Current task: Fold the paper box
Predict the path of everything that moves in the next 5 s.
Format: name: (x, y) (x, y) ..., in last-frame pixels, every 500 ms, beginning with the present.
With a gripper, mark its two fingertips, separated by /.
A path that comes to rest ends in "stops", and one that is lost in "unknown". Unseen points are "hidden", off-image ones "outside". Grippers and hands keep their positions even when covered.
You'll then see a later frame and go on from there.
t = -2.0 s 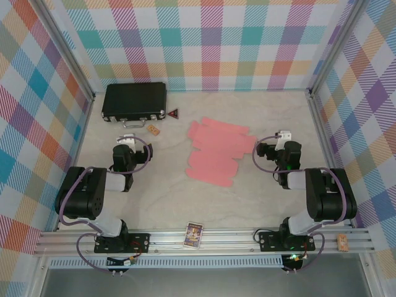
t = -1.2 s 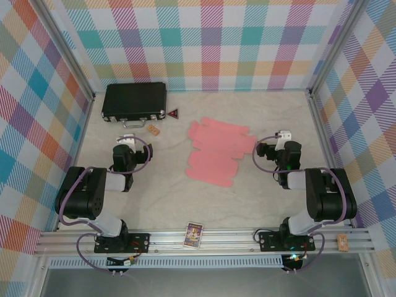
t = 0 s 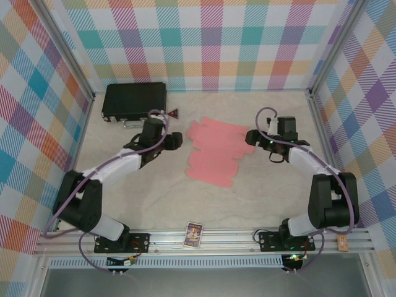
pink paper box blank: (218, 150) (216, 151) (214, 152) (210, 156) (207, 161) stops
robot's left gripper: (164, 136)/(178, 136) (200, 138)/(200, 137) (199, 146)/(199, 146) (190, 157)/(190, 157) (186, 154)/(191, 153) (175, 133)/(184, 131) (177, 134)/(187, 132) (181, 134)/(189, 132) (186, 133)/(193, 131) (192, 133)/(199, 130) (194, 132)/(202, 131)
robot's right gripper: (248, 137)/(263, 141) (232, 146)/(236, 147) (226, 148)/(228, 148) (217, 153)/(219, 153) (216, 150)/(221, 151) (224, 125)/(234, 126) (221, 129)/(229, 131) (219, 130)/(226, 132) (214, 129)/(220, 131) stops

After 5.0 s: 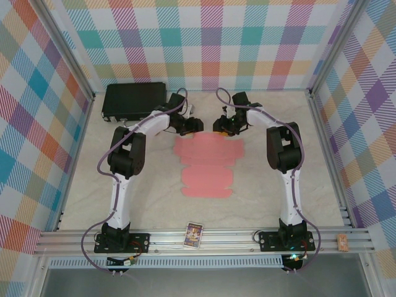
robot's left gripper: (194, 132)/(202, 130) (197, 134)/(203, 133) (197, 133)/(204, 131) (182, 124)/(191, 123) (171, 155)/(182, 153) (179, 158)/(188, 155) (184, 157)/(192, 154) (188, 158)/(195, 155) (193, 156)/(200, 154) (194, 160)/(201, 157) (194, 159)/(201, 157)
robot's right gripper: (213, 132)/(219, 134) (214, 131)/(219, 133) (216, 129)/(223, 132) (230, 135)/(239, 137) (234, 158)/(243, 161) (230, 159)/(238, 162) (229, 159)/(235, 161) (226, 159)/(231, 162) (220, 157)/(227, 160) (219, 159)/(225, 162) (218, 159)/(224, 162)

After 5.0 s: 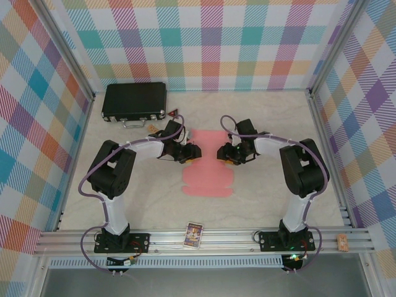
robot's left gripper: (194, 159)/(201, 157) (194, 158)/(201, 156) (188, 148)/(198, 146) (187, 162)/(192, 162) (194, 175)/(194, 175) (189, 173)/(189, 173) (185, 169)/(185, 169) stops
robot's right gripper: (217, 159)/(224, 162) (216, 159)/(224, 162) (222, 150)/(231, 153) (229, 122)/(238, 124) (226, 119)/(235, 120) (227, 123)/(236, 123) (223, 128)/(231, 127) (220, 131)/(227, 132) (219, 134)/(225, 134) (217, 133)/(222, 132) (217, 135)/(221, 133)

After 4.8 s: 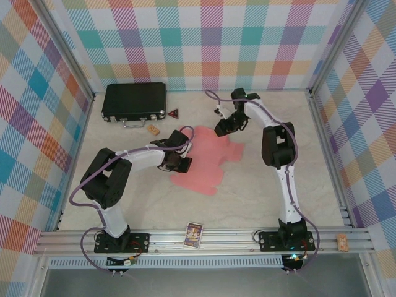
pink paper box blank: (205, 158) (205, 158) (205, 154) (206, 149) (207, 144) (207, 143) (207, 142) (204, 143) (202, 144) stops
robot's left gripper: (185, 168)/(185, 168) (185, 168)/(185, 168) (186, 164)/(187, 164) (189, 157)/(189, 157) (191, 152)/(191, 152) (192, 151)/(192, 151) (192, 151)/(192, 151) (186, 155)/(192, 154) (165, 144)/(174, 142) (152, 138)/(161, 134) (152, 127)/(160, 123)
robot's right gripper: (216, 136)/(220, 135) (219, 135)/(221, 133) (219, 130)/(220, 129) (216, 125)/(218, 123) (216, 126)/(217, 124) (215, 127)/(216, 125) (214, 126)/(215, 124) (213, 125)/(213, 124) (212, 123)/(212, 121) (211, 123)/(212, 121) (208, 123)/(208, 121)

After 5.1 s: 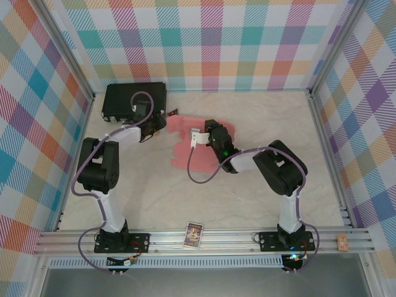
pink paper box blank: (199, 141) (197, 142) (197, 142) (195, 143) (197, 143) (198, 144) (199, 146) (200, 148) (202, 147) (208, 150) (215, 153)
robot's left gripper: (153, 125)/(160, 121) (149, 128)/(155, 125) (148, 114)/(154, 110) (160, 115)/(167, 112) (166, 127)/(172, 125) (169, 133)/(175, 130) (172, 137)/(177, 136) (171, 137)/(176, 136) (171, 140)/(177, 139) (177, 141)/(183, 140) (169, 140)/(177, 139)

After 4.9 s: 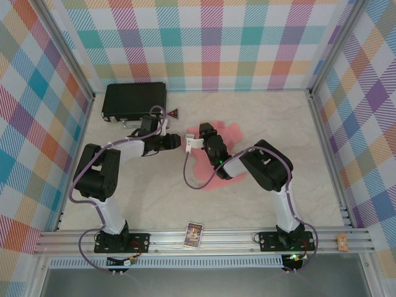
pink paper box blank: (215, 153) (215, 153) (215, 153) (209, 153) (203, 153) (198, 152) (198, 152) (198, 152) (199, 152) (199, 155) (199, 157)
robot's left gripper: (172, 142)/(180, 141) (171, 137)/(180, 135) (206, 168)/(208, 168) (201, 169)/(201, 169) (181, 164)/(181, 164) (179, 162)/(179, 162) (179, 162)/(179, 162) (180, 163)/(180, 163) (181, 163)/(181, 163) (183, 162)/(183, 162) (186, 163)/(186, 163)
robot's right gripper: (202, 125)/(202, 123) (216, 118)/(223, 109) (238, 116)/(251, 112) (231, 120)/(243, 118) (222, 120)/(232, 117) (214, 120)/(221, 117) (213, 124)/(221, 119) (212, 131)/(219, 126) (216, 130)/(220, 127) (219, 131)/(221, 129) (221, 131)/(226, 127)

